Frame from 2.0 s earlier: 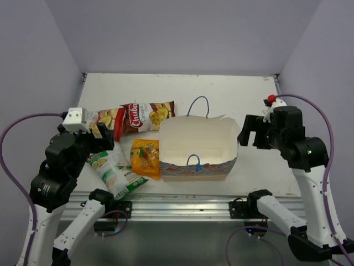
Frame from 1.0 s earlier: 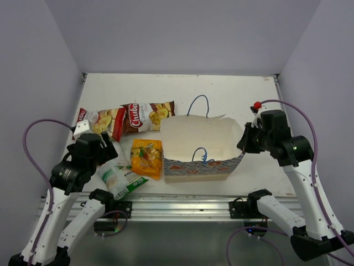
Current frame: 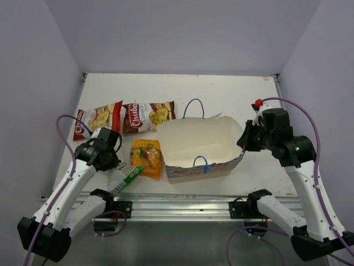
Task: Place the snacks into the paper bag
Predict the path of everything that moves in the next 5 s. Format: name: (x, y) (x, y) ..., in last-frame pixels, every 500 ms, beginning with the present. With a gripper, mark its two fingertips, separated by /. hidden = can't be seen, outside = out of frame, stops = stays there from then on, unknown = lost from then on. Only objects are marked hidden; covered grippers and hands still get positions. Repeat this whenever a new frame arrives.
green and white chip bag: (116, 170) (124, 107) (151, 89) (187, 108) (187, 125) (199, 139) stops
red and white chip bag: (98, 120) hidden (98, 120) (97, 117) (97, 116) (97, 116) (98, 119) (98, 119) (104, 117) (128, 107) (166, 97)
brown Chuba chip bag: (148, 117) (148, 117) (148, 117) (148, 117) (148, 117) (148, 117) (148, 117) (148, 117) (149, 116) (157, 114) (170, 110)
robot's left gripper: (112, 165)/(113, 165) (118, 111)/(119, 111) (137, 91)/(137, 91) (176, 109)/(177, 110) (176, 125)/(177, 125) (170, 116)/(185, 124) (110, 100)/(130, 95) (101, 107)/(120, 102) (112, 114)/(113, 114) (132, 89)/(132, 89) (158, 92)/(158, 92)

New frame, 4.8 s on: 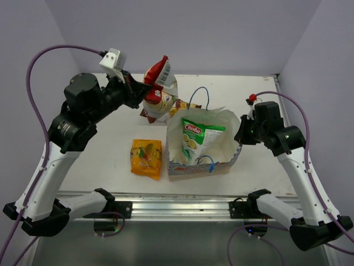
red and white chip bag: (160, 91) (177, 108) (181, 117) (172, 129) (176, 135) (181, 141) (182, 143) stops
robot's left gripper: (151, 86)/(151, 86) (167, 102)/(167, 102) (172, 110)/(172, 110) (159, 124)/(159, 124) (167, 134)/(167, 134) (168, 126)/(183, 127) (141, 89)/(161, 87) (140, 100)/(158, 100) (150, 112)/(150, 112) (137, 103)/(154, 104) (140, 114)/(156, 115)

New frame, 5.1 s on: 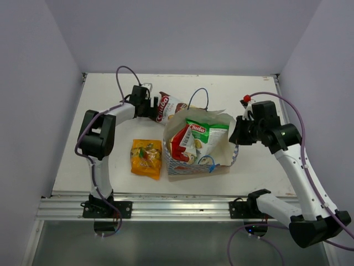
brown Chuba chip bag: (175, 113) (178, 113) (179, 114) (178, 113) (171, 112) (171, 112) (169, 112) (164, 109) (171, 100) (207, 139) (207, 144)
robot's left gripper: (141, 114)/(156, 115) (150, 115)/(152, 115) (151, 115)/(151, 115) (148, 108)/(148, 108) (144, 98)/(144, 98) (159, 100)/(175, 103) (167, 104)/(169, 105) (159, 105)/(159, 105) (164, 74)/(164, 74) (207, 133)/(207, 133) (211, 123)/(211, 123)

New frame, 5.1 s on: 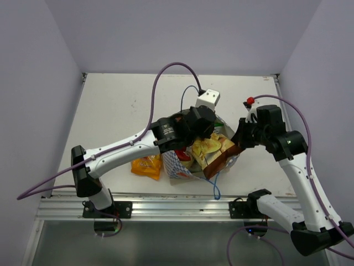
green and white chip bag: (203, 144) (203, 144) hidden hidden (200, 147) (200, 147) (200, 147) (200, 147) hidden hidden (191, 148)
red and white chip bag: (183, 151) (183, 151) hidden hidden (183, 158) (183, 158) (183, 158) (183, 159) (185, 160) (183, 158) (178, 155)
brown Chuba chip bag: (207, 145) (202, 147) (201, 152) (200, 152) (200, 151) (200, 151) (199, 150) (201, 151) (202, 153) (200, 152) (197, 150)
orange snack pouch: (146, 158) (146, 158) (146, 158) (146, 158) (146, 158) (145, 157) (147, 143) (181, 107) (216, 141) (215, 152) (213, 158)
robot's left gripper: (207, 122)/(207, 122) (199, 122)/(199, 122) (207, 146)/(207, 146) (197, 120)/(219, 130) (123, 146)/(144, 143) (127, 162)/(146, 158) (136, 140)/(136, 140) (187, 111)/(187, 111) (212, 139)/(212, 139) (204, 155)/(204, 155) (199, 147)/(208, 152)

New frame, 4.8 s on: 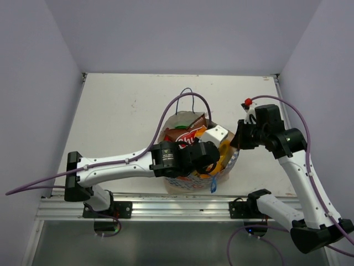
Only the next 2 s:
paper bag with blue handles: (199, 152) (199, 153) (200, 154) (197, 153) (185, 144)
green and white chip bag: (191, 147) (191, 148) (191, 149) (189, 148) (180, 140)
red and white chip bag: (178, 155) (178, 155) (179, 154) (175, 152) (165, 140)
brown Chuba chip bag: (195, 149) (201, 153) (201, 153) (198, 152) (186, 146)
orange snack pouch: (212, 155) (216, 166) (217, 166) (214, 164) (198, 160)
robot's left gripper: (206, 158)/(206, 158) (154, 129)/(179, 132) (150, 157)/(173, 158) (161, 157)/(161, 157) (149, 139)/(149, 139)
robot's right gripper: (231, 144)/(231, 144) (230, 143)/(230, 143) (230, 143)/(230, 143) (227, 143)/(227, 143) (211, 144)/(211, 144)

